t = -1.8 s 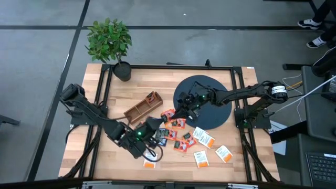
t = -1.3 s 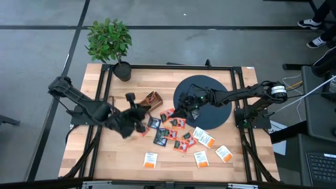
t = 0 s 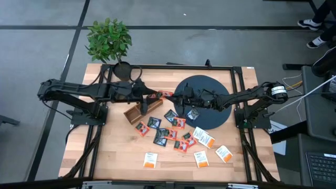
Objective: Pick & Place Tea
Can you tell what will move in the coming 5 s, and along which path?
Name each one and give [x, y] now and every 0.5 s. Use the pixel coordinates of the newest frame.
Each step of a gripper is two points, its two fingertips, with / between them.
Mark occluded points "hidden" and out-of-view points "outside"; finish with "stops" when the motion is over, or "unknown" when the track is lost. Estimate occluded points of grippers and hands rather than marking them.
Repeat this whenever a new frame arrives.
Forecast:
red and orange tea packet: [165, 94] [164, 95] [159, 96] [156, 97] [155, 98] [153, 96] [153, 98] [152, 99] [152, 100] [153, 100] hidden
robot's left gripper: [157, 93]/[159, 99] [160, 95]/[160, 96] [155, 97]/[155, 97] [153, 96]/[153, 96] [152, 95]/[152, 96] [151, 93]/[151, 93] [150, 96]/[150, 96] [150, 98]/[150, 98] [149, 96]/[150, 97] [150, 97]/[151, 98] [163, 101]/[163, 103]
robot's right gripper: [166, 96]/[166, 96] [166, 97]/[166, 96] [170, 104]/[170, 102] [182, 110]/[182, 107] [182, 110]/[183, 108] [182, 110]/[182, 107] [181, 110]/[182, 107] [181, 109]/[181, 107] [181, 109]/[181, 107] [181, 109]/[181, 107] [185, 112]/[186, 110]

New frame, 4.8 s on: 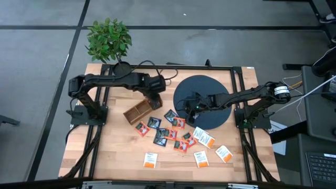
robot's left gripper: [159, 97]/[159, 99] [165, 107]/[165, 109] [162, 113]/[162, 115] [159, 108]/[159, 109] [156, 105]/[157, 106] [155, 102]/[155, 103] [153, 99]/[154, 100] [159, 108]/[159, 109] [157, 108]/[158, 109] [159, 109]/[159, 109] [163, 125]/[164, 125]
robot's right gripper: [182, 110]/[183, 108] [185, 116]/[186, 114] [184, 118]/[184, 115] [183, 117]/[184, 115] [183, 117]/[184, 115] [183, 117]/[184, 115] [183, 117]/[184, 115] [183, 118]/[184, 115] [182, 117]/[183, 115] [183, 117]/[184, 115] [185, 130]/[185, 127]

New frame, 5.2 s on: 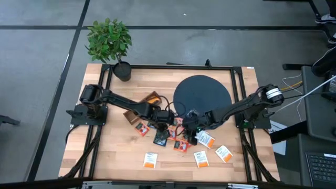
robot's left gripper: [165, 128]/[166, 129] [162, 130]/[164, 133] [162, 132]/[164, 134] [162, 132]/[165, 134] [163, 134]/[165, 136] [164, 134]/[164, 134] [163, 131]/[163, 131] [152, 106]/[152, 106] [146, 99]/[146, 99] [151, 95]/[151, 95] [151, 95]/[151, 95]
robot's right gripper: [183, 134]/[183, 131] [181, 135]/[182, 133] [178, 135]/[178, 134] [178, 135]/[178, 135] [173, 136]/[173, 136] [173, 136]/[173, 136] [183, 133]/[183, 133] [188, 117]/[189, 117] [193, 110]/[193, 110] stops

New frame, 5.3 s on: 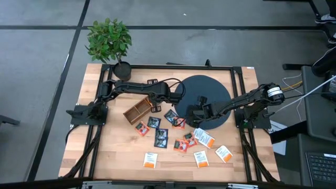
robot's left gripper: [151, 95]/[151, 95] [150, 95]/[150, 95] [150, 93]/[150, 94] [149, 92]/[149, 94] [150, 95]/[150, 97] [157, 97]/[158, 100] [146, 99]/[147, 102] [138, 104]/[139, 106] [134, 97]/[136, 99] [133, 94]/[135, 95] [139, 88]/[141, 88]
robot's right gripper: [192, 110]/[192, 110] [192, 110]/[192, 110] [192, 110]/[192, 110] [192, 110]/[192, 110] [192, 111]/[192, 110] [192, 111]/[192, 110] [182, 112]/[183, 111] [174, 109]/[174, 109] [169, 98]/[169, 98] [167, 89]/[167, 89] [166, 77]/[166, 77]

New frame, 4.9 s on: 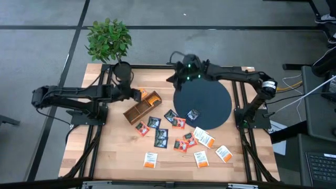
red and orange tea packet: [153, 100] [153, 100] [153, 100] [153, 100] [153, 101] [149, 112] [149, 114] stops
wooden compartment box: [143, 108] [143, 108] [143, 108] [143, 108] [142, 109] [137, 117] [135, 119] stops
robot's left gripper: [138, 90]/[140, 91] [138, 85]/[140, 86] [137, 85]/[139, 85] [136, 88]/[138, 89] [133, 93]/[135, 94] [134, 93]/[136, 95] [134, 94]/[136, 95] [136, 99]/[138, 100] [136, 98]/[138, 98] [136, 97]/[137, 97] [137, 93]/[139, 95]
robot's right gripper: [167, 81]/[167, 80] [160, 80]/[160, 80] [153, 85]/[153, 85] [154, 87]/[155, 87] [155, 92]/[156, 92] [155, 104]/[156, 104] [159, 93]/[159, 93] [158, 85]/[158, 85] [155, 84]/[156, 84] [154, 87]/[154, 86] [156, 90]/[156, 89]

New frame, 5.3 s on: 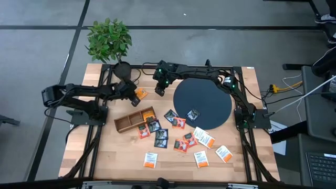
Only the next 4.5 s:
red and orange tea packet: [141, 94] [142, 93] [145, 92] [146, 96] [147, 98] [148, 99] [149, 100] [150, 101] [157, 94] [161, 85]
robot's left gripper: [136, 93]/[137, 94] [139, 93]/[140, 95] [141, 94]/[143, 95] [144, 98]/[145, 99] [145, 101]/[146, 102] [145, 101]/[146, 103] [146, 101]/[146, 102] [146, 102]/[147, 103] [142, 92]/[143, 93] [142, 87]/[142, 86]
robot's right gripper: [156, 90]/[156, 89] [155, 89]/[156, 88] [153, 85]/[155, 84] [156, 96]/[158, 93] [154, 101]/[157, 99] [154, 103]/[156, 102] [153, 103]/[156, 102] [155, 102]/[155, 102] [161, 92]/[161, 92] [167, 81]/[167, 81]

